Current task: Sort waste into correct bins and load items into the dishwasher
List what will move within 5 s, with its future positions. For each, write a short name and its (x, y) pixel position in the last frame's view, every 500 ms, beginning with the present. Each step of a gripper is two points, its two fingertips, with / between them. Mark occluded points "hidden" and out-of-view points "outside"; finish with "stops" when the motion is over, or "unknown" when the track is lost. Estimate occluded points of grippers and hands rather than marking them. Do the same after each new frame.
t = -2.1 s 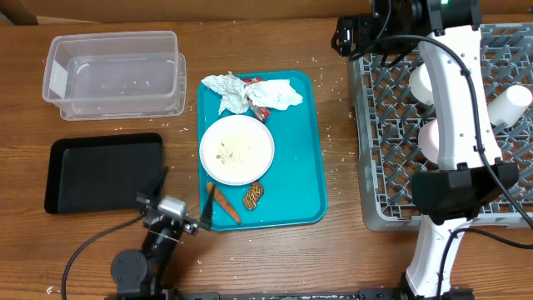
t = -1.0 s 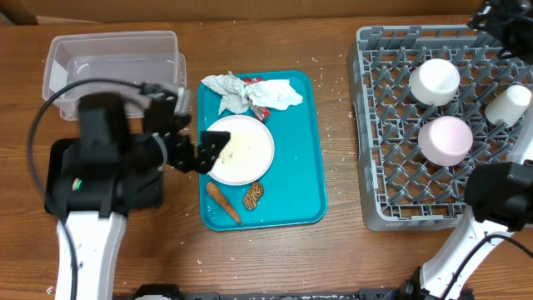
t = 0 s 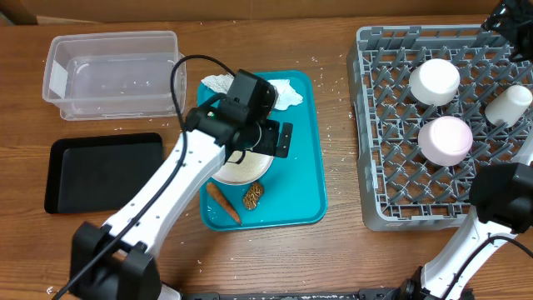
white round plate: (236, 150) (236, 150) (236, 150) (236, 150) (236, 150) (236, 148) (236, 143) (235, 139) (221, 140) (186, 140) (139, 140)
white rice grains: (235, 150) (235, 150) (235, 150) (235, 150) (235, 150) (234, 148) (233, 144) (232, 139) (219, 141) (186, 142) (137, 145)
robot's left gripper: (250, 134)/(289, 140) (251, 141)/(291, 145) (254, 143)/(284, 146) (258, 147)/(281, 149) (264, 149)/(281, 151) (265, 152)/(275, 154) (271, 153)/(271, 153) (274, 140)/(274, 140) (261, 142)/(261, 142) (230, 131)/(230, 131) (167, 120)/(167, 120)

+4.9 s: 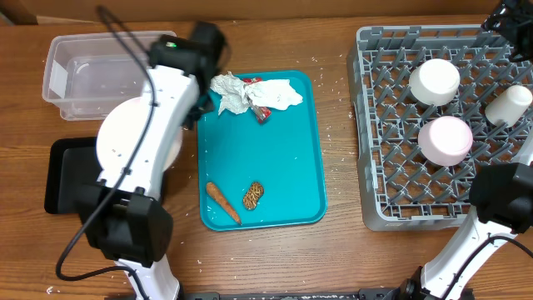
white round plate: (139, 139) (136, 142) (134, 144) (131, 147) (129, 144) (127, 142) (119, 142) (110, 143) (105, 144) (101, 146) (181, 122)
white rice grains: (138, 143) (134, 149) (129, 155) (125, 161) (123, 164) (121, 167) stops
robot's left gripper: (176, 119)/(176, 119) (147, 119)/(147, 119) (147, 112)/(147, 112) (145, 112)/(145, 111) (141, 107)/(141, 107) (126, 109)/(126, 109) (124, 109)/(124, 109) (94, 115)/(94, 114) (81, 118)/(81, 118) (86, 120)/(86, 120) (187, 105)/(187, 104)

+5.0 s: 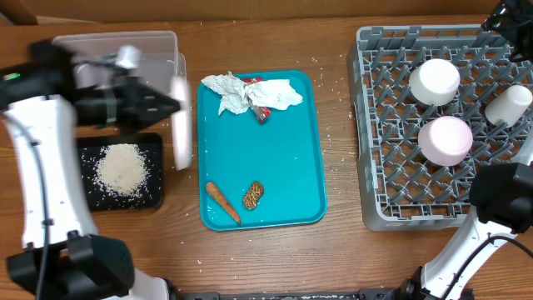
white round plate: (181, 122) (241, 134) (244, 148) stops
robot's left gripper: (187, 105)/(187, 104) (275, 123)/(276, 123) (277, 143)/(282, 143) (263, 143)/(281, 144) (268, 179)/(289, 185) (253, 188)/(276, 195) (240, 175)/(263, 180) (234, 190)/(267, 197) (239, 196)/(276, 211) (237, 199)/(269, 213) (241, 199)/(262, 209)

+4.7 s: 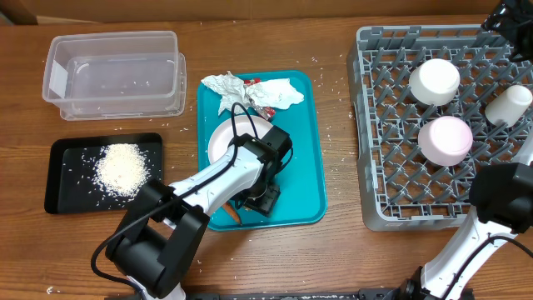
brown patterned food piece: hidden hidden hidden (255, 196) hidden (146, 152) (105, 175) stops
robot's left gripper: (243, 200)/(264, 210) (241, 200)/(260, 209) (242, 198)/(258, 206) (255, 189)/(263, 193) (228, 157)/(235, 159) (130, 152)/(138, 149) (95, 180)/(114, 163) (159, 171)/(178, 160) (220, 204)/(240, 197) (210, 204)/(230, 194) (209, 209)/(232, 197)

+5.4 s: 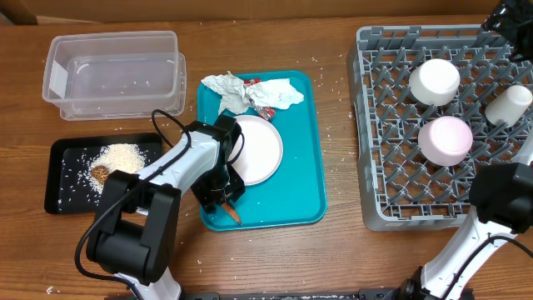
orange carrot: (223, 203) (223, 205) (222, 206) (194, 193) (167, 179) (139, 166) (139, 166) (140, 167) stops
robot's left gripper: (215, 213)/(232, 202) (217, 214)/(227, 208) (220, 210)/(225, 207) (206, 179)/(213, 175) (127, 157)/(135, 150) (129, 165)/(136, 158) (152, 157)/(152, 157) (154, 163)/(154, 163) (145, 167)/(145, 167) (157, 168)/(157, 168) (149, 173)/(149, 172)

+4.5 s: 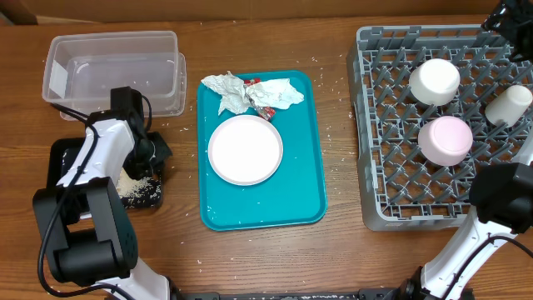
robot's left gripper: (157, 168)/(157, 168) (149, 173)/(149, 172) (132, 164)/(132, 163) (92, 179)/(129, 145) (106, 175)/(141, 141) (162, 127)/(195, 113) (203, 95)/(245, 88) (226, 74)/(264, 68) (256, 102)/(288, 97) (251, 106)/(279, 101) (251, 95)/(277, 89)

